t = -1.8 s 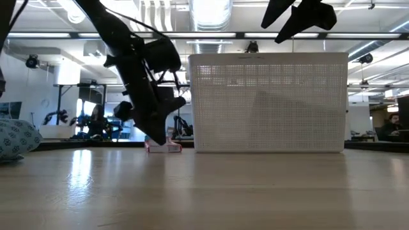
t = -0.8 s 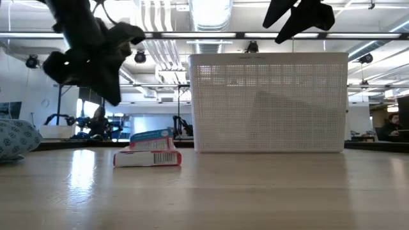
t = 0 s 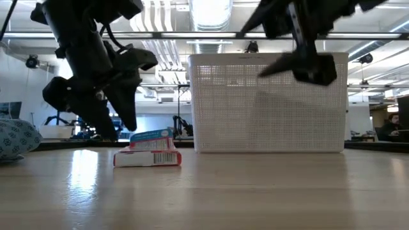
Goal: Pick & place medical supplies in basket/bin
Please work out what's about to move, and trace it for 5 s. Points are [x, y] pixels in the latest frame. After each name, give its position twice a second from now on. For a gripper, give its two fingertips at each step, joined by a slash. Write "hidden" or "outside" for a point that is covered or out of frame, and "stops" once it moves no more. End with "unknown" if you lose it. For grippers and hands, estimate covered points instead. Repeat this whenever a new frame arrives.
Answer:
red, white and blue bandage box pack: [148, 150] [163, 152] [192, 152] [189, 151] [185, 151] [189, 78] [227, 46] [255, 56] hidden hidden hidden
robot's left gripper: [119, 137]/[134, 130] [142, 160]/[158, 151] [173, 146]/[189, 131] [176, 143]/[191, 129] [174, 145]/[189, 131] [172, 60]/[183, 38] outside [172, 11]/outside [175, 16]/outside outside [149, 4]/outside
robot's right gripper: [244, 35]/[260, 73] [218, 117]/[245, 147] [205, 133]/[231, 159] [196, 139]/[219, 161] [210, 151]/[217, 158] [213, 104]/[213, 104] [243, 17]/[243, 17] [267, 53]/[273, 56] [263, 41]/[276, 50] outside outside/[312, 19]

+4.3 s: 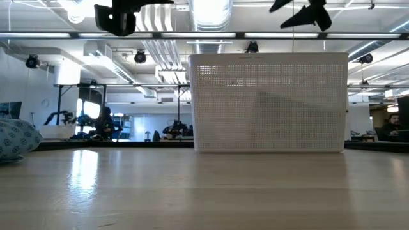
robot's left gripper: outside outside [126, 20]/[123, 2] [113, 30]/[109, 13] [113, 44]/[108, 29] [110, 62]/[107, 46] [111, 56]/[107, 42] [112, 50]/[107, 37] [112, 52]/[107, 39] [104, 31]/[98, 17] [105, 32]/[100, 19]
robot's right gripper: [270, 13]/[279, 26] outside/[301, 6] outside/[322, 4] outside/[326, 12] outside/[333, 11] [342, 27]/[330, 56] outside/[347, 5] outside/[345, 24] outside/[345, 23] outside/[349, 12] outside/[349, 12]

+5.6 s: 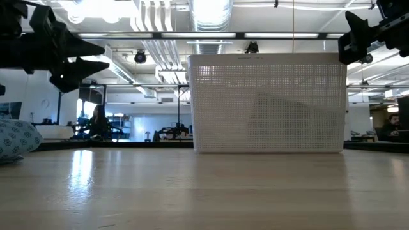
robot's left gripper: [107, 65]/[104, 54] [107, 65]/[104, 55] [107, 65]/[104, 55] [107, 67]/[105, 57] [109, 78]/[107, 69] [109, 91]/[108, 83] [108, 102]/[107, 95] [107, 108]/[107, 102] stops
robot's right gripper: outside/[348, 13] outside/[348, 14] outside/[346, 20] stops

